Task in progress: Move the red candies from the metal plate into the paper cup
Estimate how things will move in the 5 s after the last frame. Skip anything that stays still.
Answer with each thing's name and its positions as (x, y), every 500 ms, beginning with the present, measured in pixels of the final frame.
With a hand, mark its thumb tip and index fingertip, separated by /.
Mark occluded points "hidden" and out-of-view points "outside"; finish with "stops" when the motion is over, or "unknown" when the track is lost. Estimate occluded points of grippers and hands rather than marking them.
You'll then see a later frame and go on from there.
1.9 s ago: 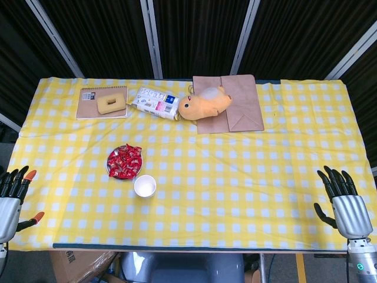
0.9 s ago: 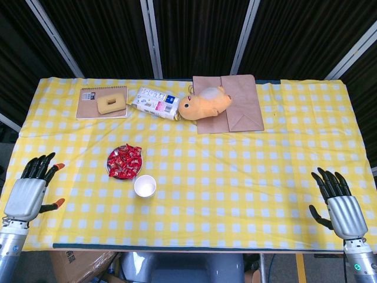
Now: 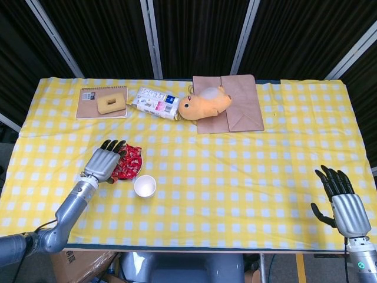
red wrapped candy: (136, 152) (136, 152) (136, 152) (137, 152) (138, 152) (137, 150) (148, 163) (147, 180) (146, 191) stops
left robot hand: (115, 179)/(122, 159) (125, 165)/(133, 143) (135, 158)/(143, 142) (136, 157)/(142, 147) (137, 155)/(141, 150) (136, 153)/(139, 148) (149, 167)/(151, 162) (146, 185)/(149, 180) (147, 189)/(153, 179) (129, 176)/(135, 162) (116, 168)/(118, 151)
right robot hand: (313, 203)/(316, 170) (313, 203)/(317, 170) (314, 202)/(319, 168) (315, 201)/(320, 168) stops

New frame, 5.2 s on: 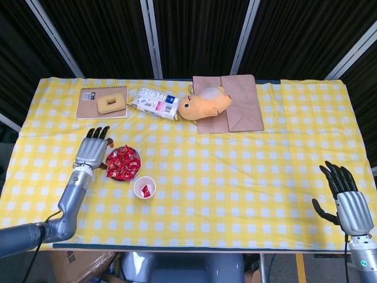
red wrapped candy: (121, 154) (121, 154) (121, 154) (121, 154) (120, 152) (132, 159) (144, 176) (146, 186) (149, 187) stops
left robot hand: (111, 166)/(112, 147) (119, 163)/(123, 151) (121, 160)/(123, 152) (119, 158)/(120, 154) (119, 155)/(120, 152) (131, 162)/(133, 158) (142, 179)/(144, 176) (142, 188)/(144, 183) (141, 187)/(144, 176) (117, 175)/(120, 159) (116, 167)/(119, 153)

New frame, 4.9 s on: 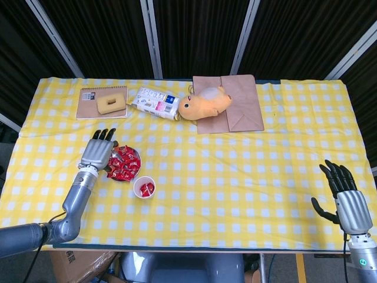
red wrapped candy: (125, 160) (125, 160) (125, 160) (125, 159) (131, 157) (142, 168) (146, 183) (147, 186) (147, 189) stops
left robot hand: (114, 167)/(117, 153) (123, 166)/(126, 153) (125, 165)/(128, 155) (124, 163)/(126, 157) (131, 160)/(132, 155) (142, 172)/(144, 166) (146, 186)/(148, 181) (148, 189)/(150, 183) (149, 190)/(153, 181) (134, 178)/(137, 165) (120, 174)/(123, 160)

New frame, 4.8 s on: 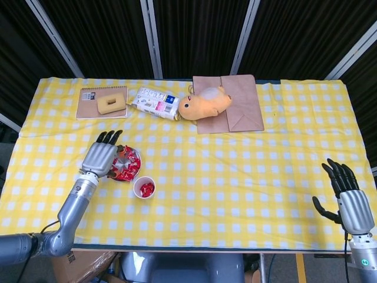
left robot hand: (118, 172)/(121, 157) (123, 177)/(126, 163) (125, 178)/(129, 165) (131, 177)/(136, 168) (131, 178)/(135, 172) (127, 176)/(130, 172) (122, 176)/(127, 167) (120, 175)/(124, 164) stops

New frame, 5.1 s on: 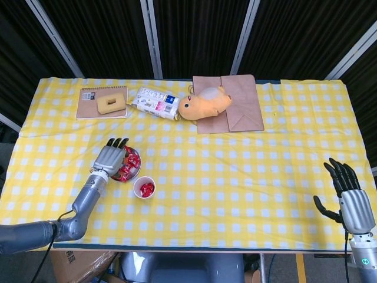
red wrapped candy: (124, 169) (127, 169) (126, 167) (129, 166) (137, 177) (144, 186) stops
left robot hand: (121, 173)/(125, 163) (126, 172)/(129, 165) (125, 170)/(127, 163) (127, 168)/(129, 163) (135, 180)/(138, 174) (142, 191)/(146, 183) (133, 180)/(137, 168) (117, 170)/(119, 156) (121, 167)/(125, 153) (128, 167)/(132, 155) (129, 167)/(134, 157)

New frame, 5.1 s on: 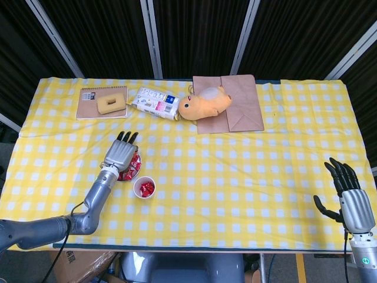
red wrapped candy: (135, 165) (135, 164) (133, 162) (142, 166) (147, 183) (148, 188) stops
left robot hand: (130, 167)/(134, 157) (132, 164)/(136, 159) (131, 163)/(133, 158) (139, 168)/(142, 162) (143, 186)/(147, 180) (141, 186)/(146, 174) (121, 174)/(126, 159) (118, 174)/(124, 162) (126, 174)/(133, 166) (128, 173)/(133, 167) (128, 172)/(131, 166)

